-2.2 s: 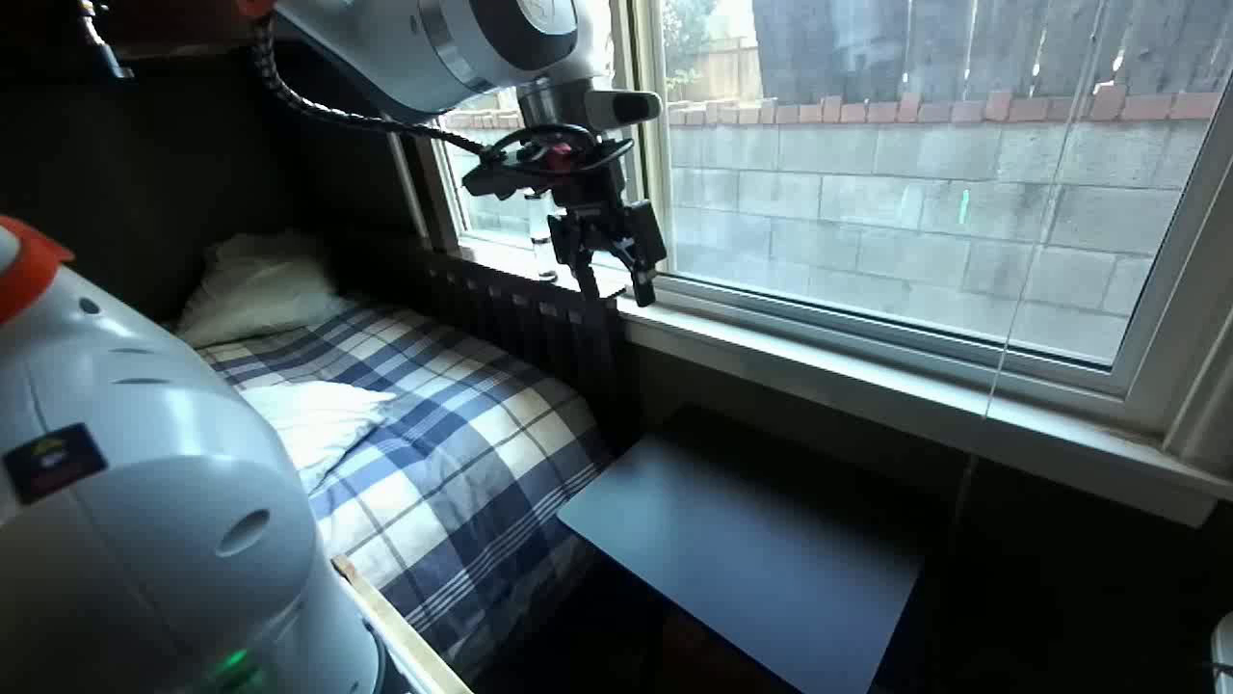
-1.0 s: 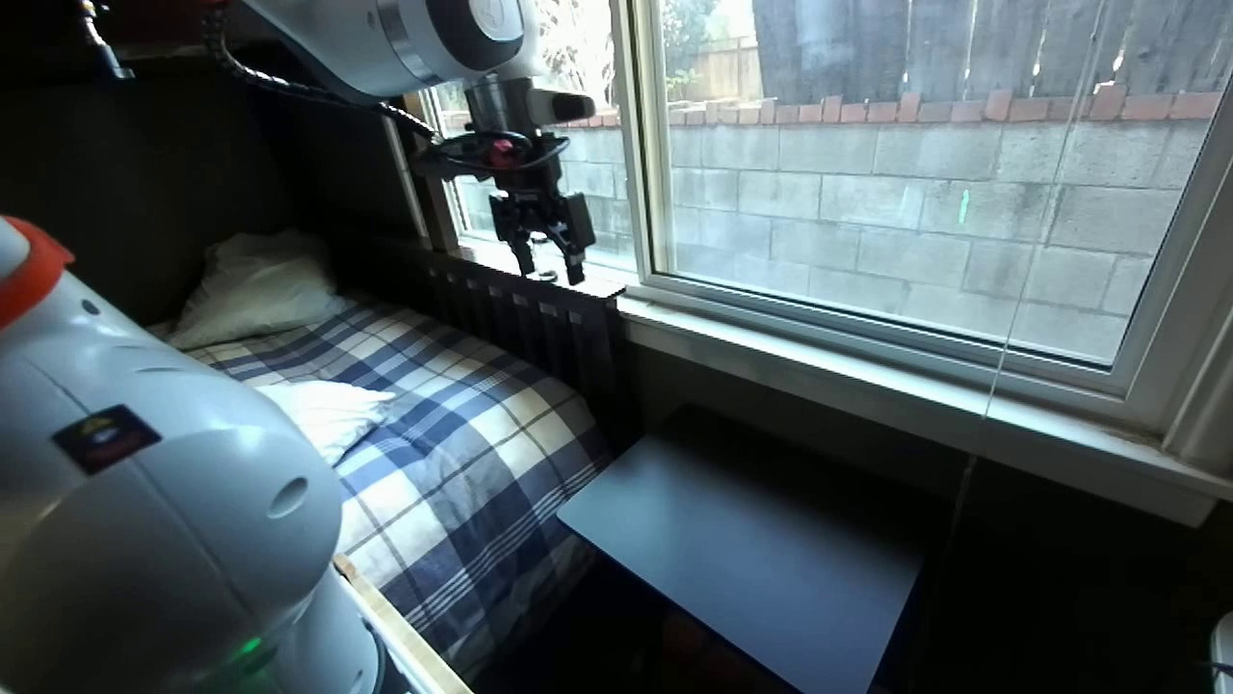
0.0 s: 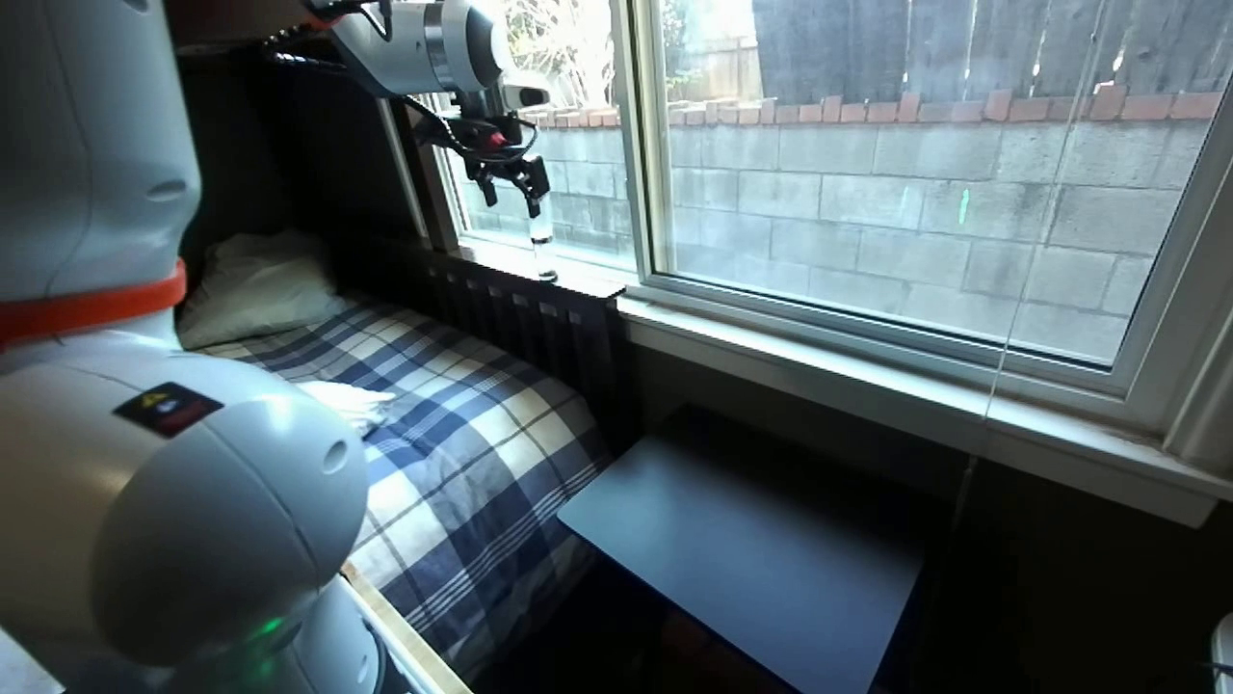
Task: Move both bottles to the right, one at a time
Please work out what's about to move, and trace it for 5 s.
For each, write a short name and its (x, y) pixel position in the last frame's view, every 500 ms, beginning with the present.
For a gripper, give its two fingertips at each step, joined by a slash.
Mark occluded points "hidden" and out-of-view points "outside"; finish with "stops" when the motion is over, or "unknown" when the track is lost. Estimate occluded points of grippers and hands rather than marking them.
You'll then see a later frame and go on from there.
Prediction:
clear bottle with silver lid: (537, 212) (537, 212) (537, 212) (537, 212) (537, 212) (538, 211) (543, 205) (548, 200) (567, 206) (608, 228) (648, 250)
gripper: (536, 218)/(496, 208) (536, 205)/(497, 198) (546, 199)/(510, 195) (555, 203)/(521, 199) (556, 206)/(532, 204) (544, 204)/(529, 203) (531, 182)/(515, 183) (544, 173)/(526, 174) (586, 197)/(566, 196) (662, 241)/(638, 238) (664, 241)/(640, 239)

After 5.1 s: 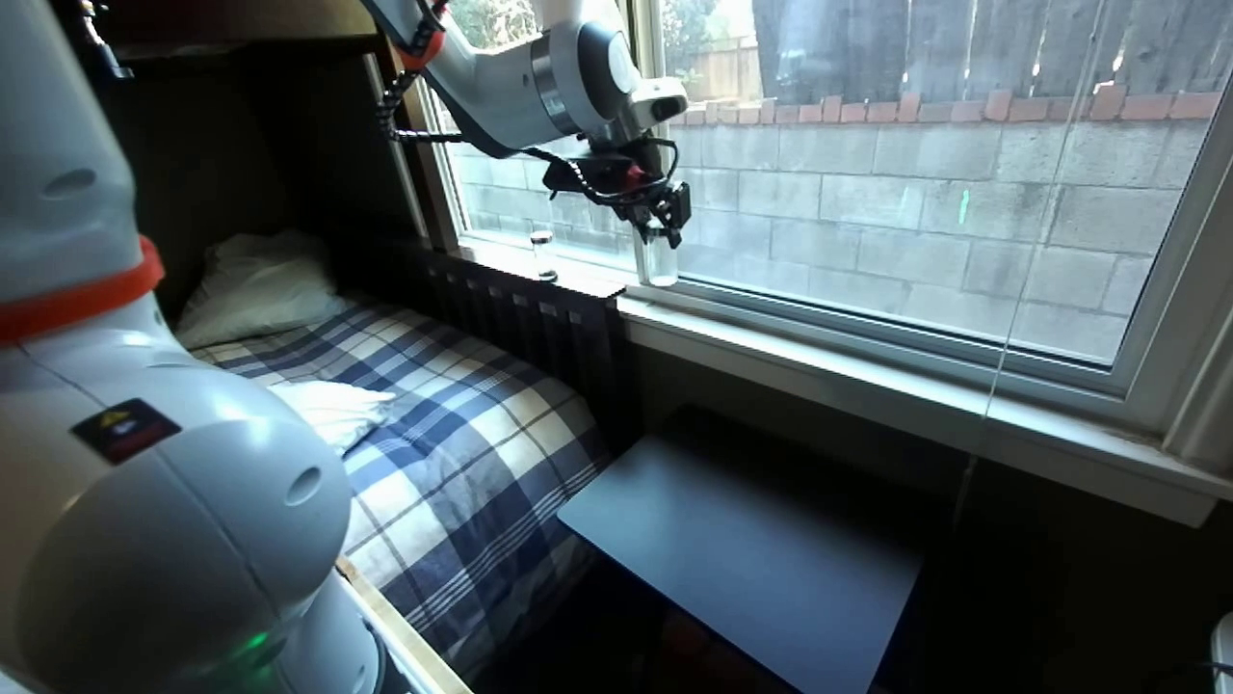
clear bottle with silver lid: (659, 256) (697, 275) (735, 294) (744, 303) (749, 309) stops
gripper: (676, 247)/(652, 244) (722, 272)/(698, 268) (751, 287)/(728, 283) (764, 305)/(741, 300) (770, 310)/(740, 304) (768, 313)/(724, 306) (727, 282)/(681, 279) (660, 247)/(608, 243) (617, 238)/(563, 241) (547, 224)/(498, 229) (544, 224)/(495, 227)

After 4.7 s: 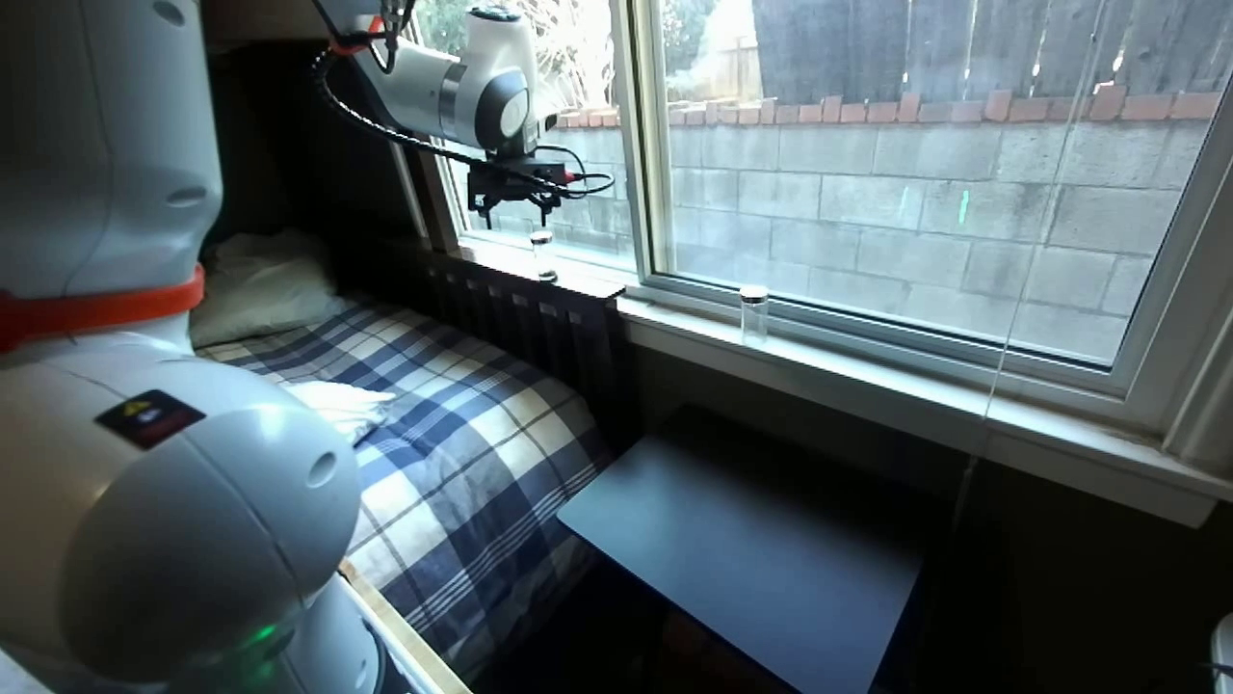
clear bottle with dark contents: (543, 256) (543, 256) (543, 256) (543, 256) (543, 256) (543, 256) (543, 256) (540, 240) (557, 209) (589, 215) (643, 229)
gripper: (542, 225)/(493, 229) (543, 224)/(494, 227) (554, 236)/(508, 244) (558, 238)/(515, 244) (553, 239)/(515, 244) (553, 240)/(519, 244) (552, 243)/(526, 247) (552, 229)/(530, 231) (566, 195)/(542, 197) (608, 200)/(582, 200) (690, 217)/(659, 218)

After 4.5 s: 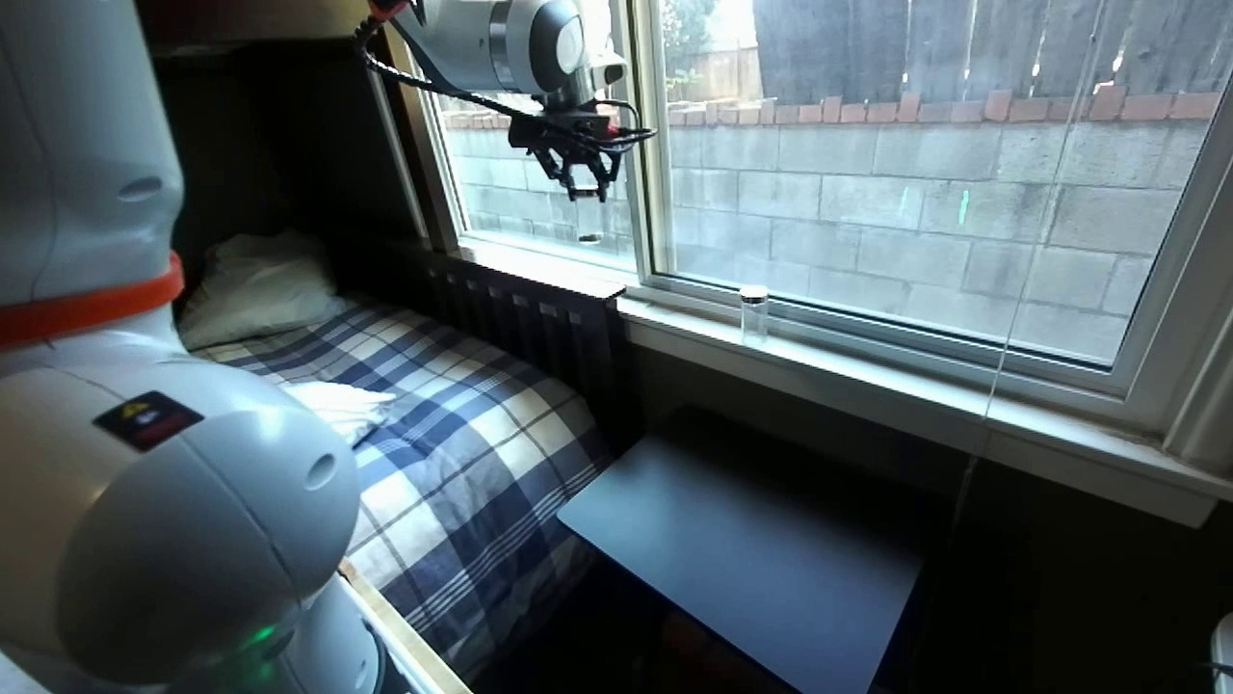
clear bottle with dark contents: (586, 214) (639, 228) (693, 243) (732, 257) (761, 271) (789, 288) (811, 317) (825, 321) stops
gripper: (604, 200)/(577, 200) (684, 215)/(653, 217) (734, 231)/(701, 232) (733, 231)/(700, 232) (760, 245)/(726, 245) (805, 275)/(773, 271) (830, 308)/(799, 303) (843, 307)/(813, 301) (851, 319)/(821, 312) (866, 304)/(813, 294) (846, 263)/(778, 266)

